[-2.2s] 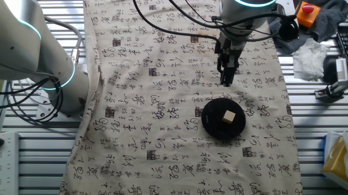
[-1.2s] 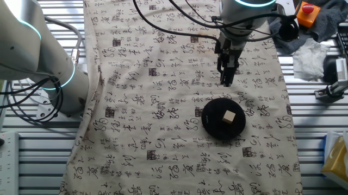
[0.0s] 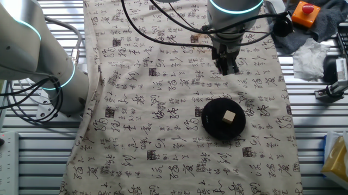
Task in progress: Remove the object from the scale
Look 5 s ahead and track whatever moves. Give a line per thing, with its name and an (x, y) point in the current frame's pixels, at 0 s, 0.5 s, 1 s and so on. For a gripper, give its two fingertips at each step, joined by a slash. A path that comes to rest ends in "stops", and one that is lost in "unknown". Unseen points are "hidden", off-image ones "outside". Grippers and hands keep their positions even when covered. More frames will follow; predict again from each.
gripper: (220, 66)/(222, 73) (221, 69)/(221, 69) (221, 69)/(221, 69) (221, 68)/(222, 70) (219, 63)/(223, 74) (219, 62)/(224, 74) (219, 63)/(224, 74) (219, 64)/(224, 74) (223, 67)/(229, 77) (232, 75)/(238, 85) (240, 87)/(246, 97)

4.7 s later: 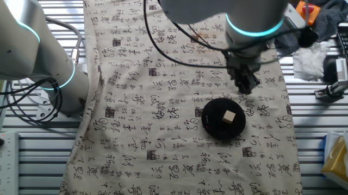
gripper: (235, 80)/(241, 90) (242, 91)/(249, 101) (244, 92)/(250, 103) (243, 93)/(250, 104) (241, 97)/(248, 107) (234, 96)/(241, 106) (229, 96)/(236, 106) (223, 99)/(231, 108) (220, 105)/(228, 114) (223, 109)/(231, 118) (226, 109)/(234, 118)

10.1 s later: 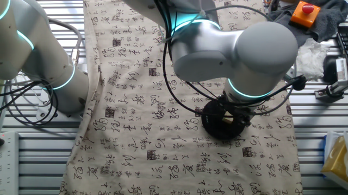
small wooden cube: (229, 117) (229, 117) (229, 116) (230, 109) (231, 93) (232, 76) (232, 69) (232, 67) stops
gripper: (225, 110)/(238, 122) (223, 110)/(236, 122) (227, 113)/(233, 119) (229, 107)/(235, 113) (232, 91)/(237, 98) (232, 72)/(236, 79) (232, 62)/(235, 68) stops

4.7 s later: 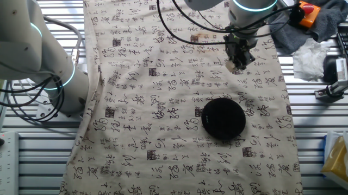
small wooden cube: (232, 66) (232, 63) (230, 57) (226, 46) (222, 34) (218, 30) (215, 31) (213, 35) stops
gripper: (232, 62)/(236, 68) (232, 61)/(236, 67) (230, 49)/(233, 55) (225, 36)/(227, 42) (221, 30)/(223, 36) (218, 27)/(219, 33) (216, 27)/(217, 33) (212, 34)/(213, 40) stops

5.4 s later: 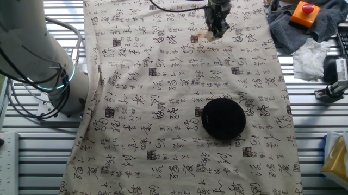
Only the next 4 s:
small wooden cube: (211, 36) (209, 23) (207, 18) (207, 20) (208, 22) stops
gripper: (210, 32)/(214, 37) (208, 20)/(210, 25) (207, 17)/(209, 22) (207, 19)/(209, 24) (208, 21)/(210, 26) (208, 21)/(210, 27) (207, 19)/(211, 29) (206, 16)/(210, 26) (209, 22)/(210, 25)

